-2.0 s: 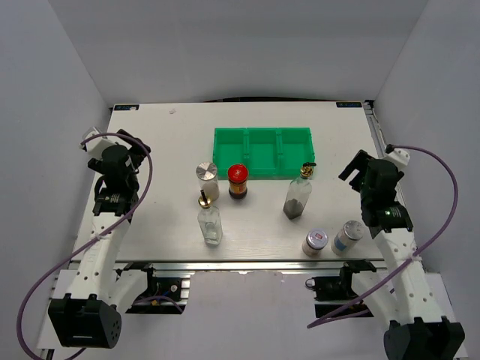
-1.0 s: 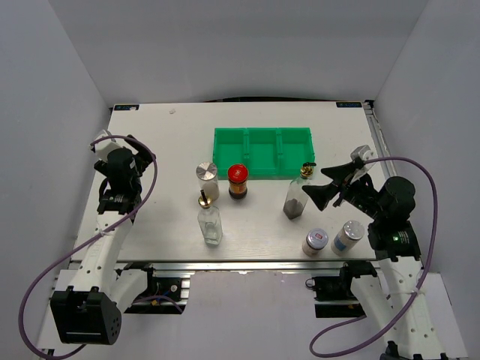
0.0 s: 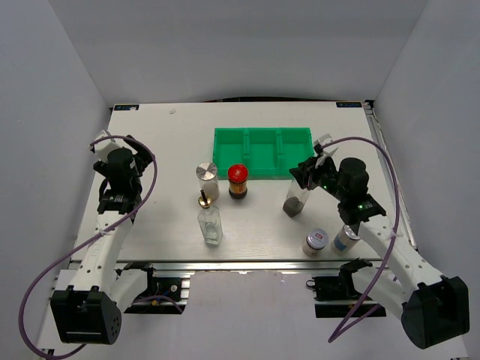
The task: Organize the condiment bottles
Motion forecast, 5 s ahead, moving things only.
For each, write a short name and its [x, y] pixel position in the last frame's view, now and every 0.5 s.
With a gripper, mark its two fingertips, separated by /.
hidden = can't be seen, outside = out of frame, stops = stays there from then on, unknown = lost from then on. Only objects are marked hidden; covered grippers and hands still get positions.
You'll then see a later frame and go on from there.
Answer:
glass bottle with dark contents: [298, 193] [303, 188] [300, 146] [301, 133] [300, 127] stops
robot's left gripper: [122, 164]/[142, 148] [123, 164]/[143, 148] [122, 164]/[142, 148] [123, 166]/[143, 149] [124, 167]/[144, 151] [125, 167]/[146, 151] [126, 167]/[146, 152] [126, 168]/[146, 153] [126, 170]/[147, 155] [130, 157]/[150, 142] [134, 156]/[155, 141]
robot's right gripper: [290, 169]/[297, 164] [294, 162]/[302, 158] [293, 117]/[302, 114] [300, 104]/[309, 103] [300, 100]/[309, 100] [298, 100]/[307, 100] [288, 102]/[310, 100] [293, 97]/[318, 96] [305, 98]/[333, 95] [234, 196]/[241, 172] [205, 216]/[207, 190]

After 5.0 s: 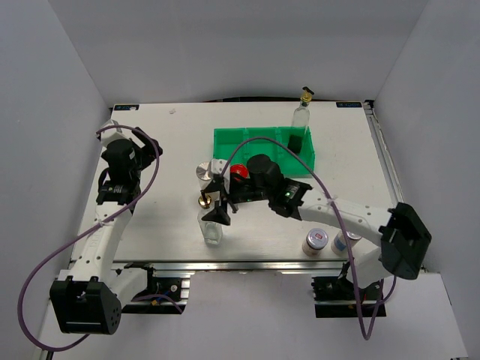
clear glass bottle with gold spout: [209, 221] [211, 221] [250, 196] [297, 156] [301, 135] [301, 136] stops
robot's left gripper: [135, 155]/[155, 141] [136, 156]/[156, 143] [135, 160]/[155, 146] [133, 161]/[153, 147] [132, 163]/[153, 149] [131, 164]/[152, 150] [131, 165]/[152, 150] [132, 166]/[152, 152] [155, 142]/[178, 131] [189, 157]/[214, 153] [193, 167]/[218, 165]
robot's right gripper: [201, 217]/[203, 192] [194, 209]/[195, 200] [237, 175]/[243, 166] [289, 129]/[299, 126] [298, 103]/[308, 101] [302, 104]/[312, 103] [298, 112]/[316, 113] [299, 109]/[324, 111] [315, 125]/[342, 129] [312, 165]/[337, 168] [312, 165]/[337, 168]

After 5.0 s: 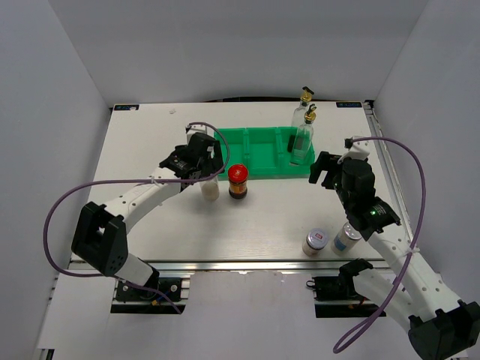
white shaker with silver lid: [208, 182] [208, 182] [214, 137] [246, 121] [262, 132] [260, 137] stops
robot's left gripper: [194, 168]/[218, 165] [197, 169]/[217, 167] [201, 123]/[223, 120] [242, 105]/[261, 106] [256, 112]/[275, 116] [256, 123]/[274, 126] [254, 120]/[272, 123] [251, 120]/[273, 124] [248, 115]/[270, 119] [191, 94]/[217, 91] [151, 144]/[174, 133]
robot's right gripper: [312, 165]/[337, 168] [313, 165]/[339, 168] [319, 164]/[345, 168] [343, 163]/[368, 175] [344, 164]/[369, 176] [346, 164]/[371, 176] [345, 169]/[370, 181] [337, 176]/[363, 186] [339, 192]/[365, 202] [340, 205]/[365, 218] [339, 222]/[363, 234]

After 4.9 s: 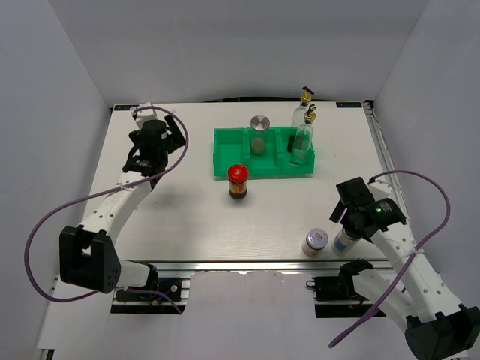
shaker with blue label: [347, 237] [347, 237] [335, 212] [293, 177] [265, 146] [262, 148] stops
robot's left gripper: [153, 143]/[176, 133] [147, 142]/[170, 131] [149, 147]/[172, 136] [149, 147]/[172, 136] [149, 146]/[172, 136] [150, 146]/[173, 135] [152, 145]/[175, 135] [154, 145]/[177, 136] [172, 149]/[195, 143] [222, 163]/[245, 166] [229, 175]/[248, 179]
robot's right gripper: [340, 220]/[365, 233] [344, 227]/[362, 236] [330, 204]/[350, 208] [279, 174]/[297, 169] [258, 146]/[275, 141] [256, 145]/[272, 140] [254, 147]/[269, 143] [250, 141]/[271, 135] [265, 149]/[289, 143] [288, 173]/[313, 172] [300, 172]/[325, 172]

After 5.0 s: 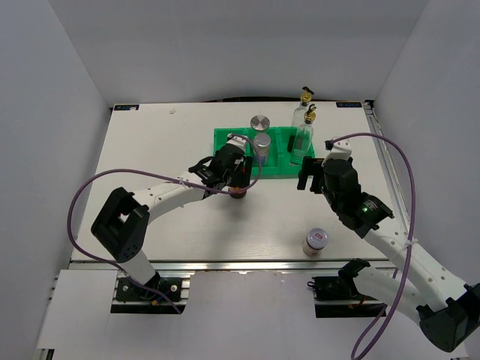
sauce jar with red lid: [238, 182] [234, 179] [227, 152] [225, 141] [227, 140] stops
small jar with white lid: [315, 241] [315, 241] [315, 241] [315, 241] [315, 241] [315, 241] [315, 241] [315, 241] [313, 242] [302, 228] [258, 194]
robot's left gripper: [229, 175]/[248, 179] [226, 169]/[245, 174] [218, 129]/[238, 131] [217, 137]/[235, 140] [220, 132]/[238, 134] [220, 130]/[237, 131] [217, 124]/[239, 126] [177, 118]/[203, 113] [141, 150]/[165, 138] [135, 153]/[158, 140] [135, 156]/[157, 142]
robot's right gripper: [300, 172]/[325, 172] [303, 176]/[328, 177] [305, 179]/[330, 181] [307, 178]/[332, 181] [307, 184]/[332, 185] [297, 205]/[321, 203] [299, 216]/[323, 216] [303, 233]/[328, 235] [306, 239]/[325, 241] [294, 227]/[312, 225] [248, 189]/[265, 182]

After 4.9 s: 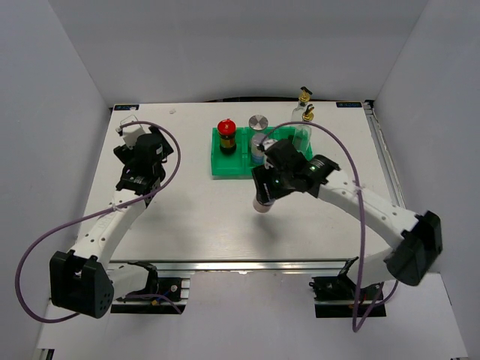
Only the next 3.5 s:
small jar with white lid: [263, 200] [236, 166] [224, 151] [228, 153] stops
robot's right gripper: [258, 198]/[274, 192] [220, 157]/[235, 150] [217, 150]/[232, 143] [219, 149]/[234, 143] [217, 150]/[237, 142] [244, 143]/[268, 135] [315, 200]/[339, 205] [320, 185]/[343, 193]

